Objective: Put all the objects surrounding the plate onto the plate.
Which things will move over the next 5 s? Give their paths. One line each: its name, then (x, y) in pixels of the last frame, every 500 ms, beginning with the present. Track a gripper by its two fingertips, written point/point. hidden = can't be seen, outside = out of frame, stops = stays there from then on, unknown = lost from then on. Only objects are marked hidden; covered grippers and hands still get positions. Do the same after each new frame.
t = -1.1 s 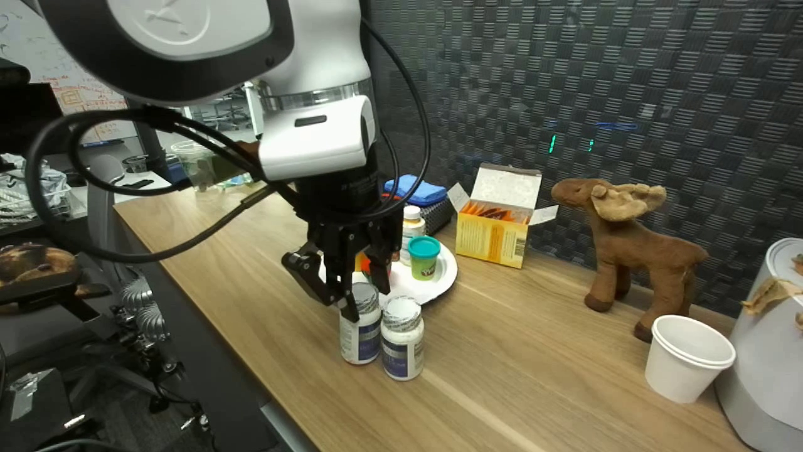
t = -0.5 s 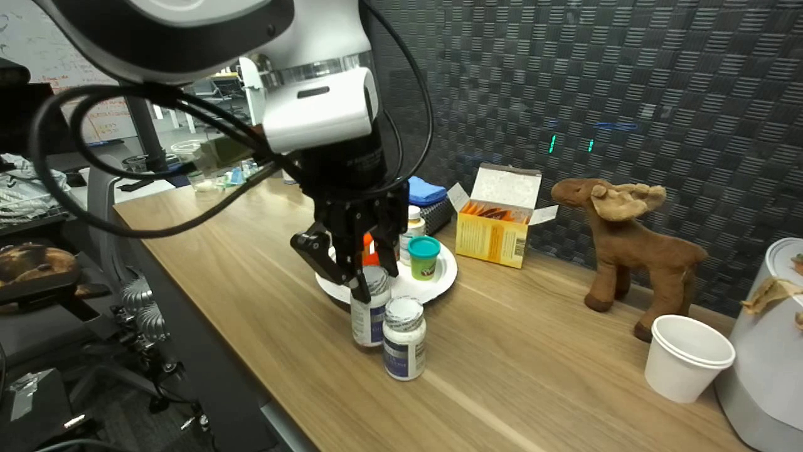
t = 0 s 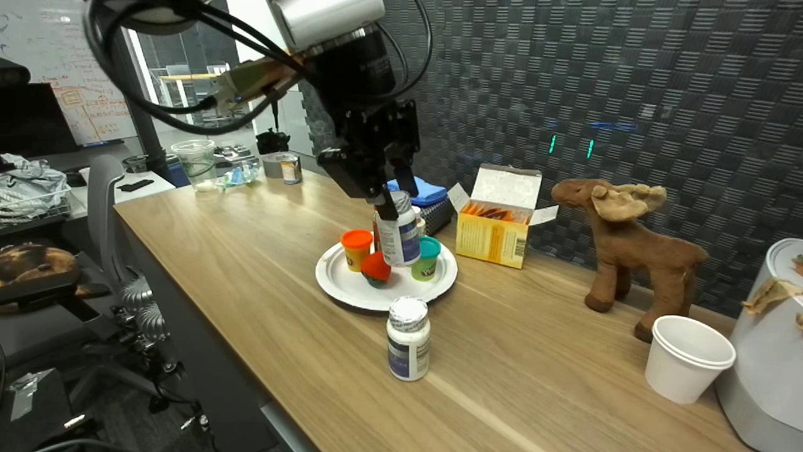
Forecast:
white pill bottle with purple label: (398, 229) (391, 259) (399, 266) (408, 266) stops
white pill bottle with purple label: (408, 339) (408, 339) (408, 339) (408, 339) (408, 339) (408, 339) (408, 339) (409, 338) (431, 325) (413, 263) (380, 251)
gripper: (392, 218)/(410, 198) (387, 247)/(403, 229) (398, 260)/(413, 243) (409, 261)/(431, 234) (405, 236)/(446, 199) (386, 273)/(438, 235) (366, 322)/(420, 284) (381, 334)/(418, 306) (413, 320)/(437, 300) (399, 253)/(418, 234) (366, 243)/(380, 225)

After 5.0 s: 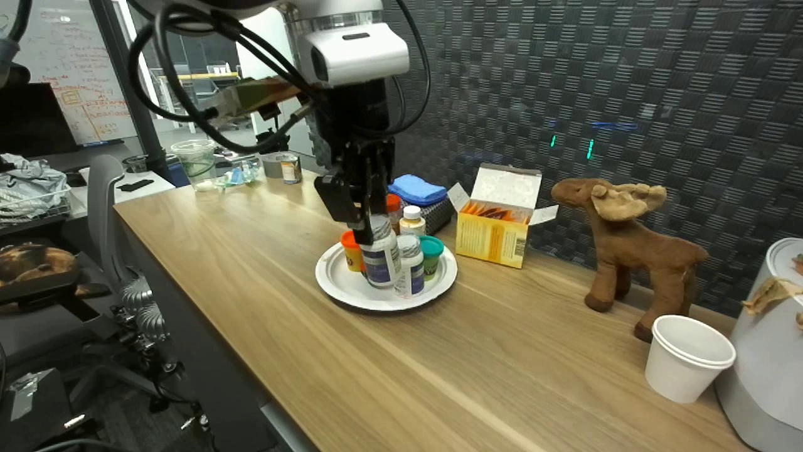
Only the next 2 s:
white pill bottle with purple label: (380, 251) (355, 263) stops
gripper: (366, 243)/(380, 225) (345, 254)/(356, 237) (348, 262)/(357, 246) (340, 263)/(353, 239) (335, 227)/(354, 196)

